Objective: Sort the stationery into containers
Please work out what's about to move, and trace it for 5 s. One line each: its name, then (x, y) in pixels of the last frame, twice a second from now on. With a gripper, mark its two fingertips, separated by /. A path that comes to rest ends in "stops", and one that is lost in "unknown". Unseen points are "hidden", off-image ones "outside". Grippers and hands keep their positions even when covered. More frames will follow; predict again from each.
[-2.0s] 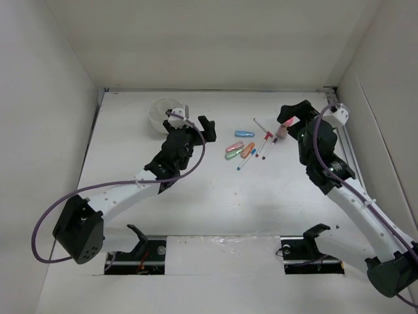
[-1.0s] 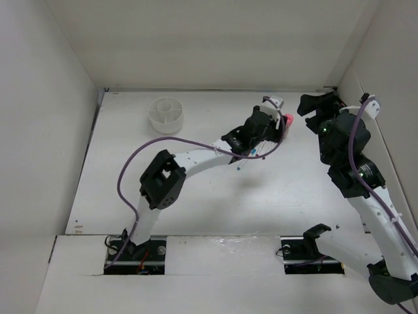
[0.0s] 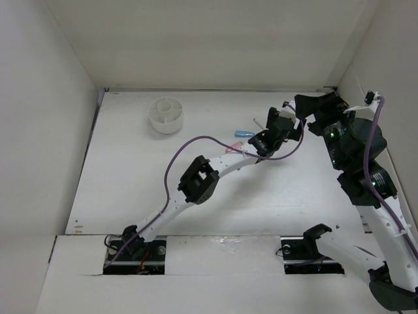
pink-capped bottle: hidden (285, 126) hidden (285, 130) (286, 123) (255, 105) (197, 92) (172, 92) (165, 95) (165, 99) (165, 107)
left gripper: (272, 113)/(300, 131) (271, 110)/(298, 126) (274, 114)/(296, 128) (277, 118)/(293, 128) (275, 109)/(294, 118) (243, 91)/(261, 95) (185, 79)/(201, 80) (160, 80)/(176, 80) (154, 84)/(169, 84) (153, 88)/(168, 87) (150, 92)/(174, 89)
right gripper: (297, 114)/(309, 128) (297, 118)/(311, 131) (296, 118)/(310, 131) (299, 120)/(312, 133) (306, 125)/(318, 137) (305, 127)/(317, 139) (274, 125)/(282, 140) (252, 127)/(260, 142) stops

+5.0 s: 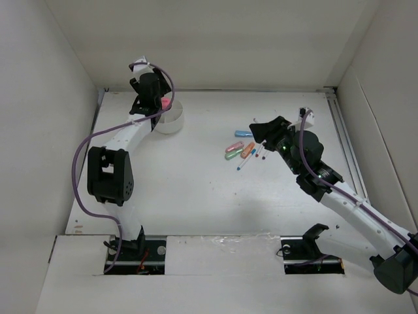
blue highlighter: (244, 134) (244, 134) (244, 134) hidden hidden hidden hidden (241, 134) (237, 135) stops
left gripper: (147, 92)/(170, 88) (181, 92)/(204, 91) (228, 125)/(246, 129) (238, 129)/(253, 137) (241, 127)/(253, 140) (240, 128)/(250, 139) (240, 129)/(248, 139) (236, 128)/(246, 136) (234, 130)/(246, 137) (235, 131)/(243, 136) (234, 130)/(240, 135)
right gripper: (250, 126)/(257, 142) (260, 126)/(266, 144) (275, 125)/(278, 142) (280, 123)/(283, 140) (288, 121)/(290, 137) (291, 121)/(293, 137) (288, 122)/(291, 137) (287, 122)/(290, 137) (282, 124)/(286, 139) stops

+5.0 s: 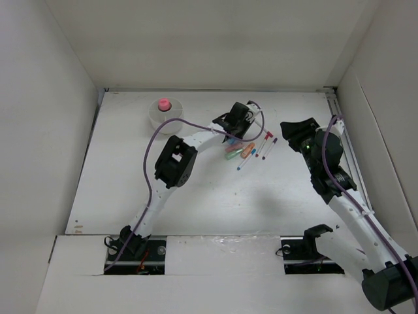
blue highlighter: (234, 136) (227, 120) hidden hidden hidden hidden hidden hidden (173, 108) stops
left gripper: (234, 131)/(240, 136) (225, 115)/(233, 118) (194, 98)/(201, 99) (181, 90)/(188, 90) (169, 91)/(176, 91) (171, 95)/(178, 95) (170, 98)/(178, 99) (168, 103)/(179, 104) (181, 92)/(196, 93) (221, 119)/(234, 124) (231, 135)/(243, 141)

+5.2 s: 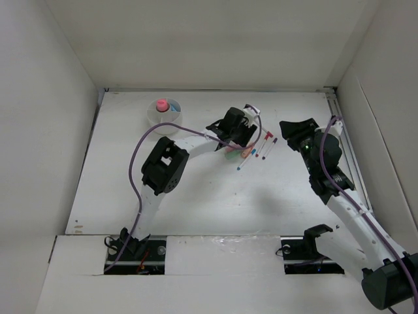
pink highlighter: (234, 147) (234, 147) (234, 146) (233, 146) (232, 147) (232, 147) (232, 147) (230, 146) (221, 137) (208, 109) hidden
left gripper: (233, 139)/(244, 146) (233, 140)/(242, 149) (232, 139)/(240, 145) (223, 126)/(230, 131) (216, 117)/(227, 122) (219, 125)/(233, 130) (226, 140)/(239, 144) (227, 140)/(235, 142) (218, 131)/(226, 133) (195, 99)/(203, 100) (174, 86)/(182, 87)

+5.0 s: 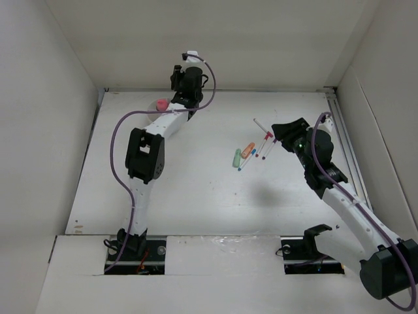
pink highlighter: hidden (175, 97) (176, 101) (174, 105) stops
left gripper: (173, 86)/(181, 87) (170, 90)/(177, 93) (170, 94)/(178, 97) (169, 98)/(179, 102) (167, 99)/(180, 104) (192, 86)/(206, 91) (229, 147)/(244, 150) (231, 156)/(245, 159) (232, 158)/(244, 163) (226, 151)/(234, 154) (185, 121)/(194, 121)

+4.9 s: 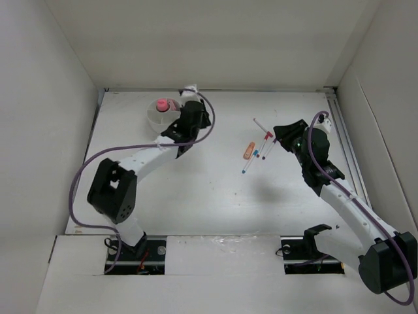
blue-capped white pen: (250, 162) (250, 162) (250, 162) (250, 162) (250, 162) (250, 162) (250, 162) (250, 162) (250, 162) (251, 162) (268, 162)
left gripper: (193, 124)/(201, 124) (149, 109)/(157, 107) (144, 111)/(152, 108) (145, 114)/(153, 110) (148, 116)/(157, 112) (148, 117)/(160, 111) (157, 120)/(171, 116) (240, 147)/(254, 150) (244, 151)/(258, 155) (244, 152)/(257, 157) (244, 150)/(252, 154)

